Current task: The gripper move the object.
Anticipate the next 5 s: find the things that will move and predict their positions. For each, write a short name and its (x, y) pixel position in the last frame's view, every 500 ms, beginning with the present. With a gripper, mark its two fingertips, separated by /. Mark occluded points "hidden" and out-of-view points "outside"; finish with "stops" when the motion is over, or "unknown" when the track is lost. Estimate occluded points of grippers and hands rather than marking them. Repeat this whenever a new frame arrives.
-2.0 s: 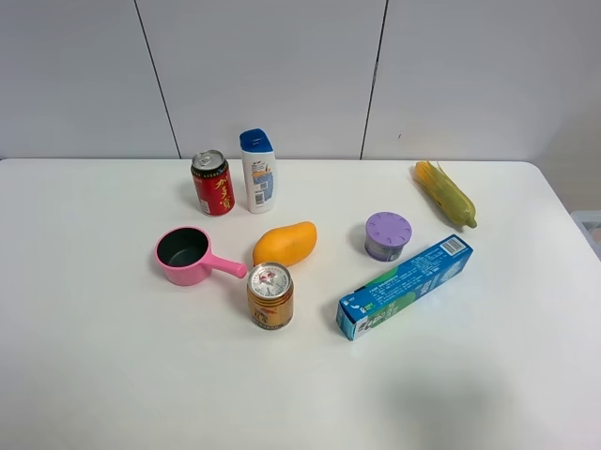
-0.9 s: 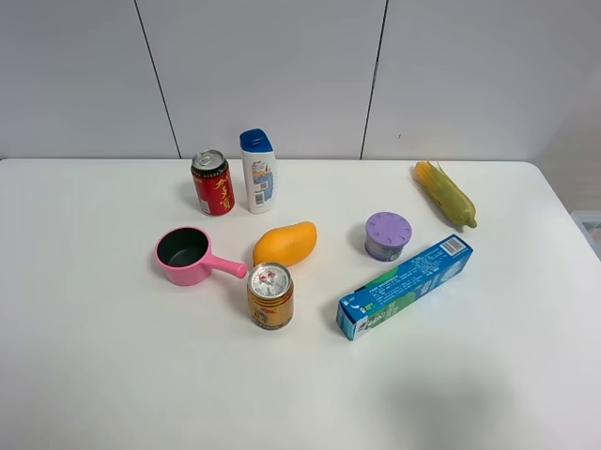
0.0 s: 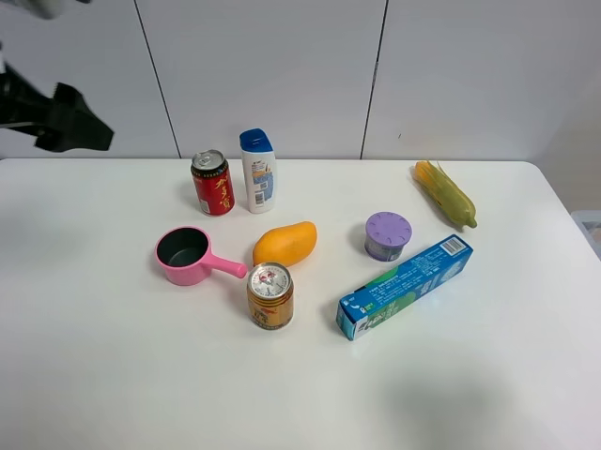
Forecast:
orange mango: (285, 245) (285, 245) (285, 245) (285, 245) (285, 245) (285, 245) (291, 215) (253, 203) (210, 192) (173, 190) (184, 221)
black robot gripper: (111, 142)/(105, 137) (175, 171)/(161, 160) (239, 201)/(218, 183) (303, 230)/(274, 205) (308, 262)/(280, 231) (307, 263)/(282, 235) (313, 235)/(287, 208) (276, 215)/(243, 195) (234, 197)/(193, 184) (198, 192)/(153, 183) (208, 217)/(164, 208)

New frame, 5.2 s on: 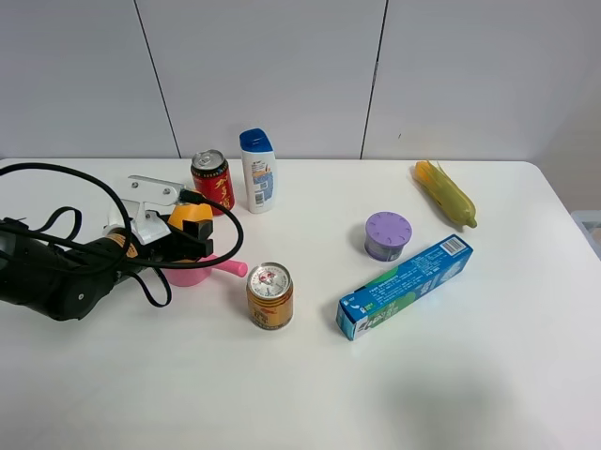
black robot gripper: (212, 228)/(169, 218) (203, 202)/(155, 193) (193, 176)/(140, 168) (158, 140)/(127, 134) (127, 113)/(120, 109) outside outside outside outside outside outside

